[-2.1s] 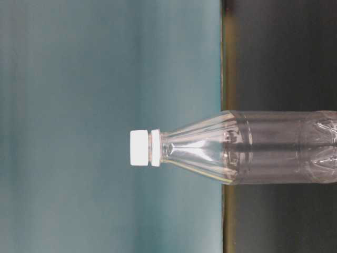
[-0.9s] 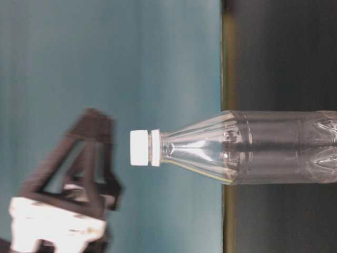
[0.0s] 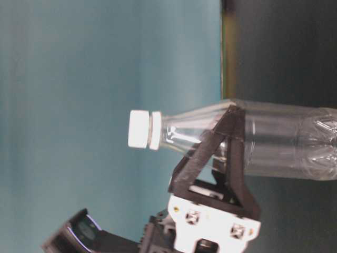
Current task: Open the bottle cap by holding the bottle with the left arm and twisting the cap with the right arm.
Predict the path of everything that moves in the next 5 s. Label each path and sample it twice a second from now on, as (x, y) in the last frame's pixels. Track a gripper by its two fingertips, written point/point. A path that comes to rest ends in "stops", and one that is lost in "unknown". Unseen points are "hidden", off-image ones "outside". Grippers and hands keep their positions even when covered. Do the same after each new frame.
clear plastic bottle: (250, 138) (251, 147) (251, 150) (251, 154) (251, 156) stops
white bottle cap: (138, 129) (139, 147) (139, 150) (139, 155) (139, 157) stops
right gripper: (237, 106)/(227, 126) (267, 113)/(243, 130) (315, 122)/(276, 140) (321, 128)/(279, 145) (323, 131)/(280, 147) (323, 131)/(280, 147) (323, 131)/(280, 147) (323, 131)/(280, 147) (324, 131)/(281, 147) (327, 132)/(283, 147) (333, 134)/(287, 146)
left gripper: outside outside outside outside outside (48, 137)/(86, 95) (94, 167)/(122, 120) (129, 173)/(147, 128) (141, 167)/(150, 143) (141, 157)/(147, 153) (143, 144)/(141, 167)

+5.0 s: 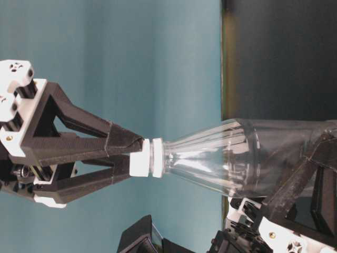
right gripper: (333, 134)/(287, 145) (333, 134)/(287, 145) (332, 134)/(287, 145) (330, 133)/(288, 145) (326, 133)/(289, 145) (326, 133)/(289, 145) (326, 133)/(289, 145) (326, 133)/(289, 145) (328, 132)/(289, 145) (329, 132)/(290, 144) (334, 133)/(293, 146)
left gripper: (143, 144)/(141, 168) (144, 144)/(141, 169) (140, 140)/(135, 167) (103, 124)/(103, 151) (59, 150)/(77, 118) (109, 182)/(120, 132) (140, 182)/(145, 134) (146, 172)/(147, 145) (148, 160)/(145, 154) (149, 147)/(142, 163) (145, 142)/(139, 162)

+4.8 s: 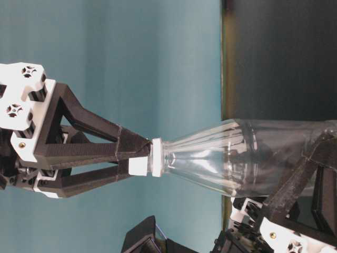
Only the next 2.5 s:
left gripper: (151, 148)/(143, 166) (137, 132)/(132, 154) (122, 116)/(122, 142) (107, 98)/(110, 123) (92, 81)/(98, 102) (77, 63)/(85, 81)

